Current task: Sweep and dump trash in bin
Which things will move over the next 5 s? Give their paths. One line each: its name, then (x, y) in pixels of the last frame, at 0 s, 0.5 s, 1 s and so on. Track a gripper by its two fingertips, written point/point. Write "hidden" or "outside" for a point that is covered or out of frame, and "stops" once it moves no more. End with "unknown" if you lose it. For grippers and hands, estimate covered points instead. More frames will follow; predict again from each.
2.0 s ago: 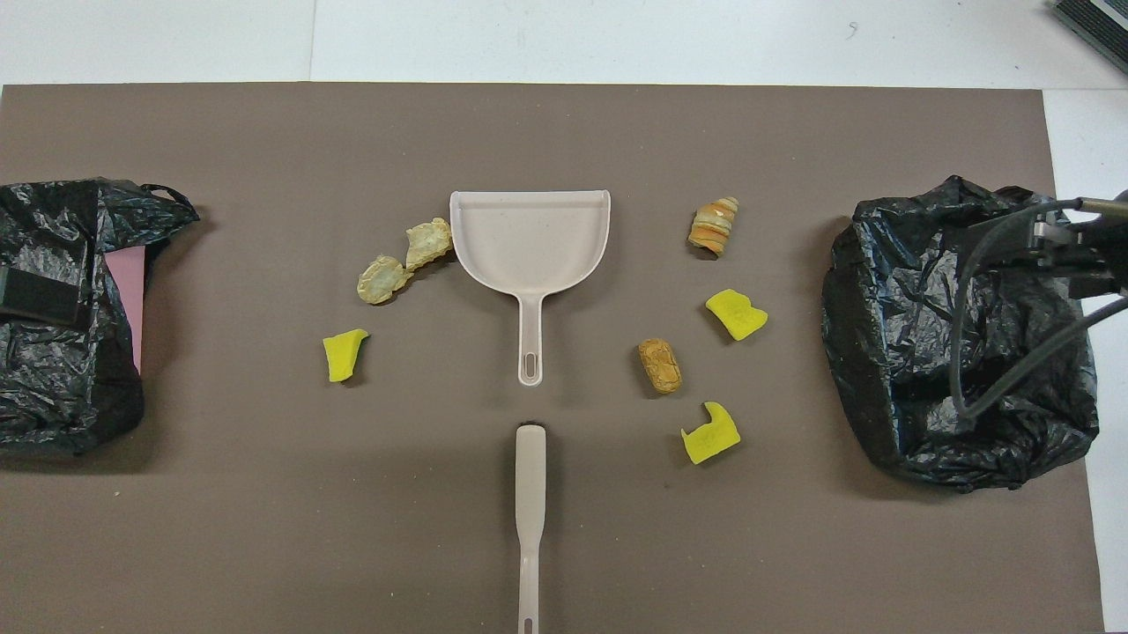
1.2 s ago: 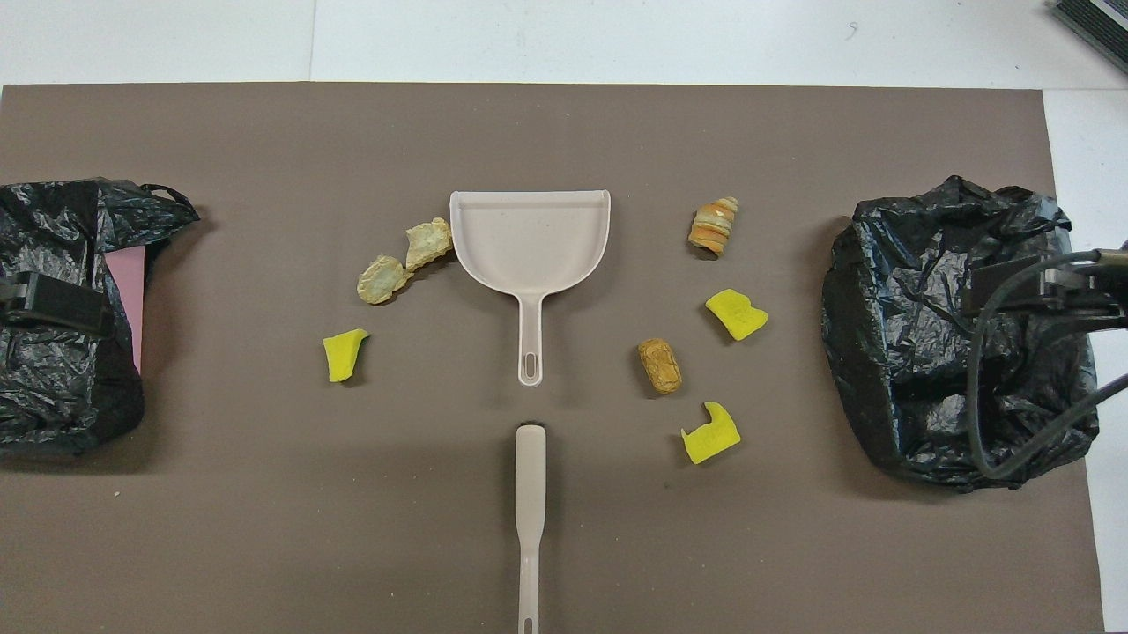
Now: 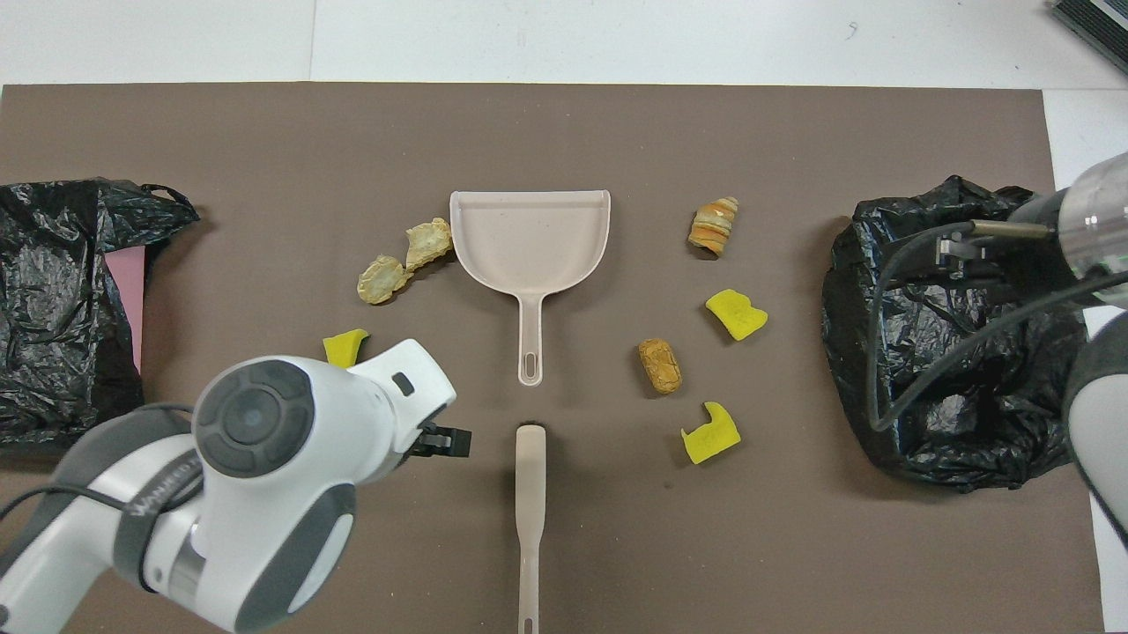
beige dustpan: (530, 261) (530, 261) (530, 261) (530, 261) (530, 261) (530, 261) (530, 261) (532, 250) (534, 229) (546, 216) (561, 234)
beige hand brush: (530, 523) (530, 523) (530, 523) (522, 524) (494, 522) (398, 464) (319, 421) (272, 378) (276, 367) (305, 365) (323, 325)
yellow sponge wedge: (344, 352) (344, 352) (344, 352) (344, 352) (344, 352) (344, 352) (344, 352) (344, 352) (344, 352) (347, 347) (369, 326)
robot's left gripper: (446, 438)/(372, 430) (534, 519)/(465, 510) (565, 576)/(498, 567) (541, 576)/(518, 573) (502, 554)/(482, 553) (410, 506)/(390, 508) (334, 463)/(314, 466) (282, 417)/(263, 420) (294, 405)/(275, 411) (334, 399)/(318, 408) (351, 356)/(334, 364)
robot's right gripper: (987, 290)/(887, 278) (854, 261)/(764, 251) (683, 242)/(605, 233) (589, 278)/(518, 273) (558, 302)/(494, 301) (552, 326)/(500, 327) (543, 328)/(512, 328) (541, 320)/(519, 320) (563, 300)/(541, 305) (616, 260)/(600, 275) (639, 250)/(630, 270)

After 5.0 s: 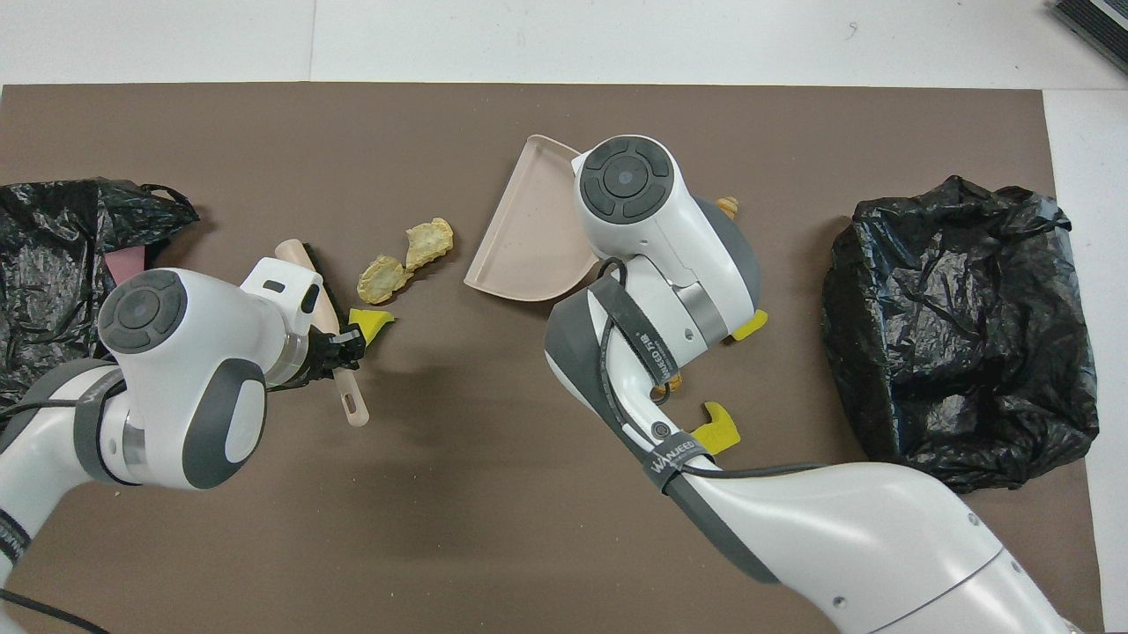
beige dustpan: (561, 232) (567, 257) (569, 274) (566, 276) (566, 276) (566, 276) (574, 270) (622, 238) (727, 221) (872, 249) (963, 298)
beige hand brush: (322, 326) (328, 317) (338, 320) (376, 319) (473, 325) (450, 315) (403, 311) (371, 331) (397, 361) (451, 445) (475, 482)
small croissant piece: (428, 243) (428, 243) (428, 243) (436, 245) (507, 240) (514, 243) (521, 239) (568, 202) (670, 178) (809, 201) (904, 250)
small croissant piece: (383, 278) (383, 278) (383, 278) (423, 283) (511, 293) (518, 295) (524, 291) (569, 258) (664, 240) (797, 264) (889, 308)
yellow sponge wedge: (368, 326) (375, 322) (384, 322) (417, 326) (517, 335) (530, 336) (541, 332) (582, 303) (676, 290) (805, 319) (894, 361)
robot's left gripper: (350, 358)/(333, 366) (347, 353)/(329, 358) (352, 359)/(334, 363) (379, 360)/(361, 359) (474, 373)/(457, 370) (475, 348)/(457, 347) (408, 351)/(389, 353) (388, 370)/(369, 375) (423, 401)/(404, 406) (475, 488)/(456, 493) (501, 533)/(482, 537)
robot's right gripper: (638, 250)/(629, 270) (647, 243)/(646, 265) (642, 246)/(645, 267) (640, 248)/(643, 270) (640, 250)/(644, 271) (639, 249)/(643, 270) (644, 247)/(648, 268) (705, 218)/(705, 241) (834, 210)/(832, 235) (1000, 258)/(995, 285) (1120, 325)/(1114, 350)

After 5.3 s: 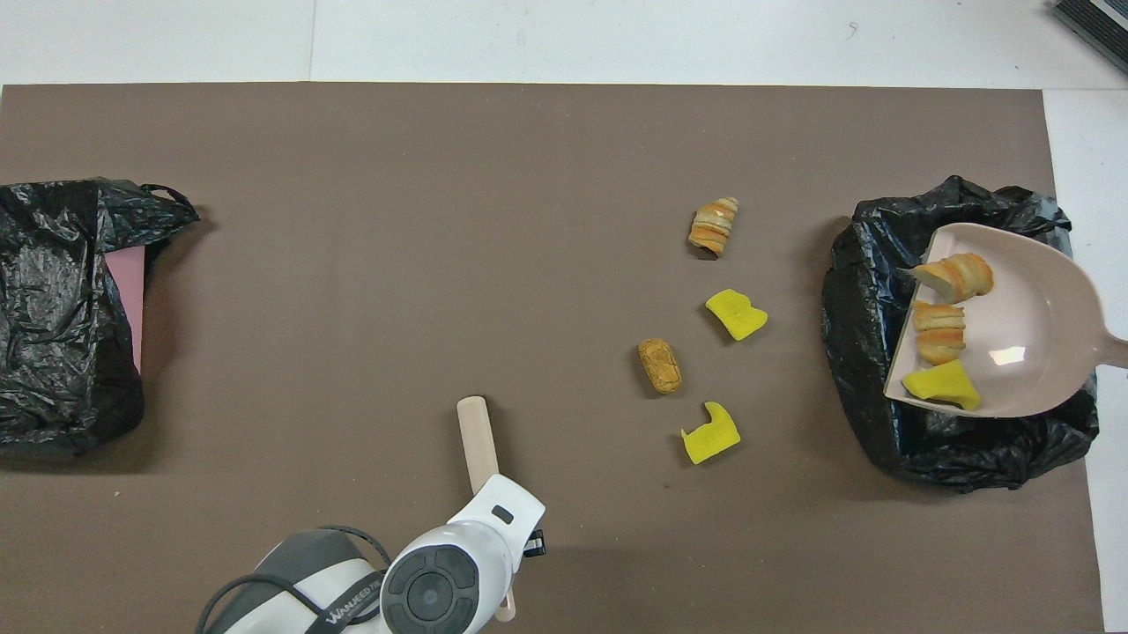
beige dustpan: (1012, 324) (1055, 341) (1052, 325) (1062, 288) (975, 226) (794, 156) (643, 163) (544, 216) (494, 247) (488, 253) (488, 255)
small croissant piece: (953, 276) (983, 297) (923, 314) (920, 315) (920, 315) hidden (920, 315) stops
small croissant piece: (938, 331) (967, 350) (912, 369) (911, 388) (922, 410) (933, 412) stops
yellow sponge wedge: (941, 384) (972, 403) (936, 376) (933, 372) (926, 381) stops
robot's left gripper: (506, 539)/(486, 543) (486, 457)/(419, 478) (415, 358)/(345, 374) (321, 296)/(246, 304) (214, 277)/(131, 281) (144, 279)/(55, 281) (126, 296)/(33, 297) stops
robot's right gripper: outside outside outside outside outside/(1119, 274) (893, 218)/(868, 239) (684, 243)/(658, 250) (557, 287)/(533, 289) (500, 318)/(478, 318) (495, 321)/(473, 321) (501, 313)/(473, 312)

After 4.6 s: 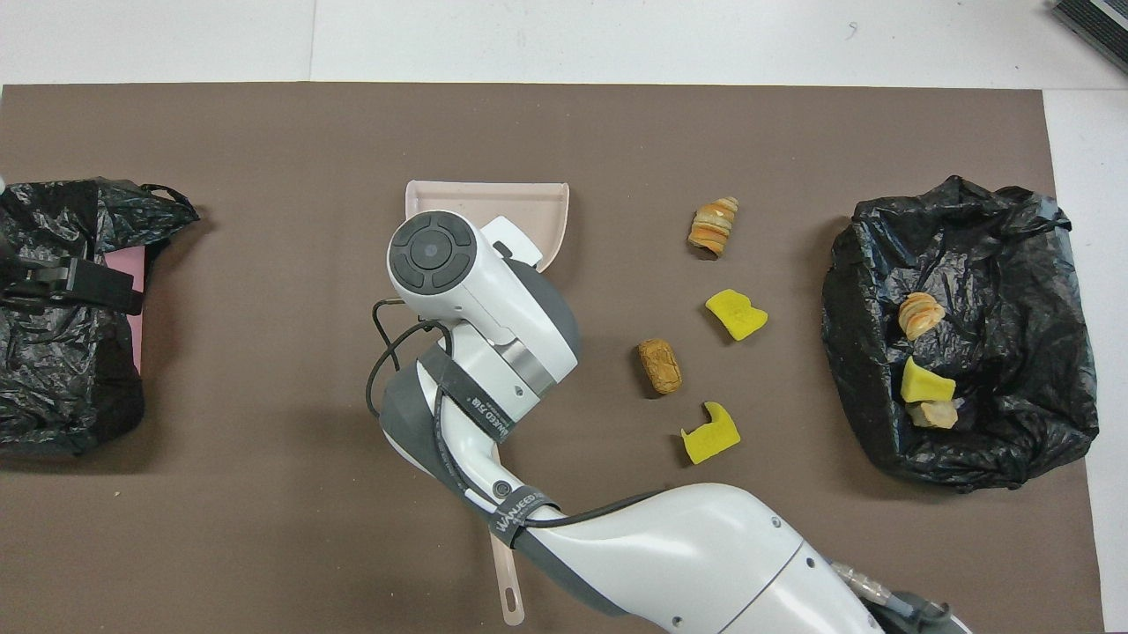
beige dustpan: (488, 254) (488, 255) (488, 255) (488, 255) (488, 255) (488, 255) (488, 255) (458, 219) (403, 194) (392, 201) (426, 257)
beige hand brush: (490, 504) (490, 504) hidden hidden (490, 504) (490, 504) (490, 504) (502, 493) (602, 473) (709, 457) (764, 453)
robot's left gripper: (129, 301)/(36, 302) (137, 296)/(44, 297) (206, 277)/(122, 273) (344, 271)/(269, 266) (474, 305)/(406, 304) (505, 329)/(440, 325) (506, 338)/(463, 335) (464, 297)/(442, 297) (379, 279)/(357, 275) (319, 271)/(300, 257) (326, 315)/(317, 295)
robot's right gripper: (495, 321)/(473, 321) (505, 308)/(470, 307) (517, 352)/(449, 356) (535, 474)/(461, 487) (537, 524)/(470, 542) (534, 552)/(473, 569) (523, 561)/(489, 571) (514, 559)/(495, 562) (613, 538)/(592, 538) (712, 531)/(691, 526) (776, 516)/(755, 506)

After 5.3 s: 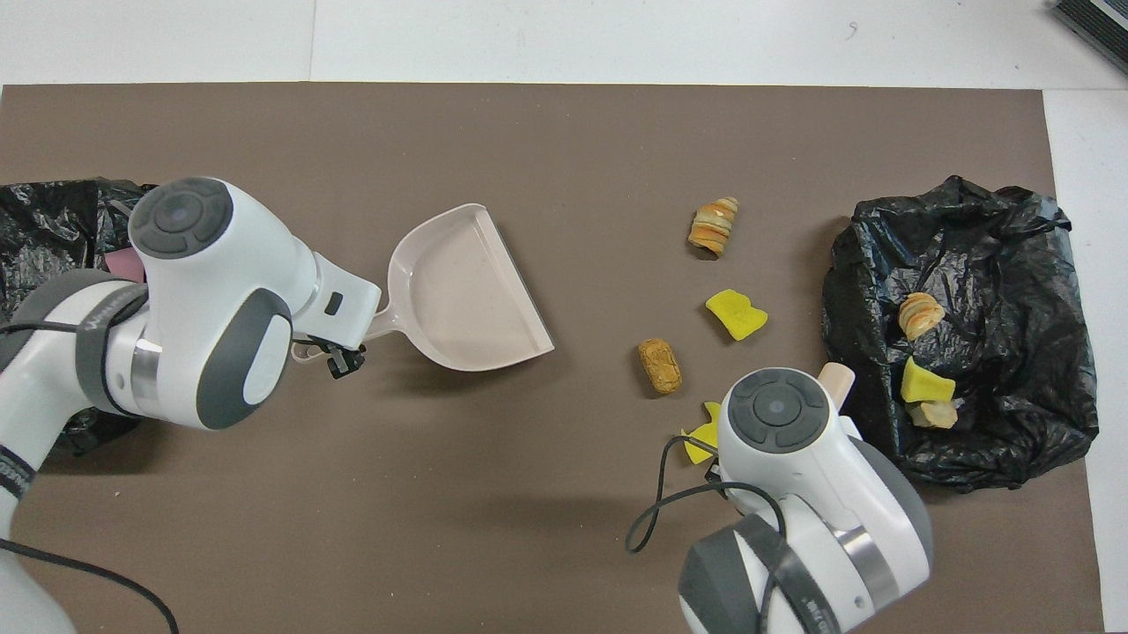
beige dustpan: (449, 298) (506, 356) (508, 358) (505, 355) (496, 342) (490, 333) stops
beige hand brush: (782, 453) (721, 475) (697, 437) (654, 385) (581, 410) (583, 400) (674, 350) (774, 292) (762, 296) (695, 326) (610, 369)
striped pastry piece: (712, 225) (712, 225) (712, 225) (712, 225) (712, 225) (712, 225) (712, 225) (712, 225) (710, 225) (650, 254) (562, 299)
yellow sponge chunk: (735, 315) (735, 315) (735, 315) (727, 282) (723, 284) (723, 284) (723, 284) (723, 284) (723, 284) (664, 314) (574, 356)
brown bread nugget: (659, 365) (659, 365) (659, 365) (615, 311) (582, 303) (584, 291) (590, 288) (587, 291) (587, 291) (574, 294) (525, 305)
notched yellow sponge piece: (712, 435) (710, 433) hidden hidden (539, 377) (518, 373) (519, 368) (520, 363) (525, 363) (527, 366) (516, 366)
robot's left gripper: (358, 349)/(350, 329) (408, 389)/(403, 367) (411, 390)/(406, 369) (409, 387)/(405, 365) (403, 378)/(398, 357) (397, 370)/(392, 349) (398, 369)/(392, 348) (399, 369)/(392, 349) (405, 379)/(396, 360) (409, 387)/(399, 368) (408, 389)/(398, 370)
robot's right gripper: (771, 521)/(752, 509) (696, 533)/(680, 520) (675, 499)/(660, 487) (641, 443)/(624, 435) (565, 488)/(547, 484) (585, 464)/(566, 463) (697, 404)/(677, 406) (802, 345)/(782, 350) (797, 340)/(778, 344) (721, 371)/(703, 375) (629, 430)/(611, 436)

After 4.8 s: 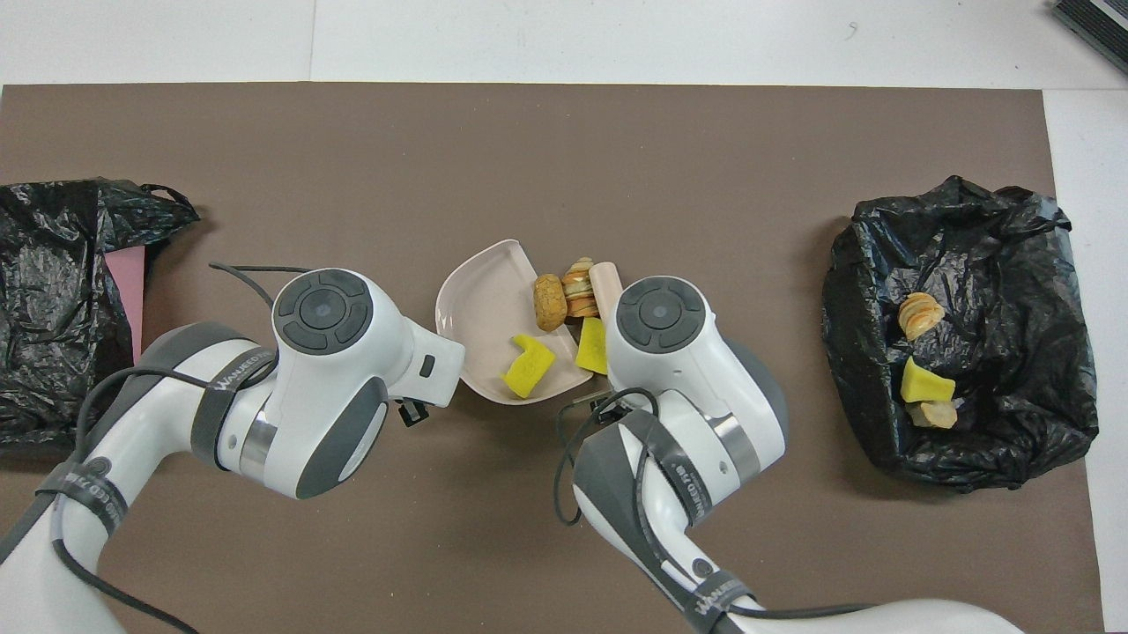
beige dustpan: (492, 333) (492, 335) (467, 318) (407, 280) (329, 249) (201, 261) (54, 301) (6, 308) (4, 315) hidden hidden
beige hand brush: (626, 359) (581, 389) (578, 377) (583, 365) (579, 372) (549, 442) (518, 527) (525, 554) stops
striped pastry piece: (580, 289) (528, 318) (504, 306) (448, 268) (373, 239) (249, 253) (94, 296) (14, 306) (22, 313) (69, 315) (72, 315)
yellow sponge chunk: (596, 347) (534, 373) (508, 361) (450, 327) (373, 305) (241, 322) (79, 368) (3, 382) (0, 372) (16, 378) (18, 379)
brown bread nugget: (550, 301) (479, 311) (460, 292) (400, 252) (321, 224) (199, 233) (58, 268) hidden (0, 269) (43, 289) (46, 291)
notched yellow sponge piece: (527, 366) (496, 365) (465, 347) (404, 311) (322, 287) (192, 300) (42, 338) hidden hidden (3, 329) (0, 334)
robot's left gripper: (409, 388)/(399, 369) (410, 387)/(401, 367) (381, 363)/(375, 343) (312, 323)/(305, 302) (217, 296)/(212, 273) (61, 306)/(59, 281) outside outside outside outside outside
robot's right gripper: (652, 412)/(634, 417) (610, 446)/(592, 452) (610, 436)/(591, 442) (615, 429)/(595, 434) (607, 425)/(587, 428) (562, 524)/(542, 525) (531, 610)/(511, 612) outside (540, 627)/(520, 627) (554, 623)/(502, 626) (598, 504)/(528, 490)

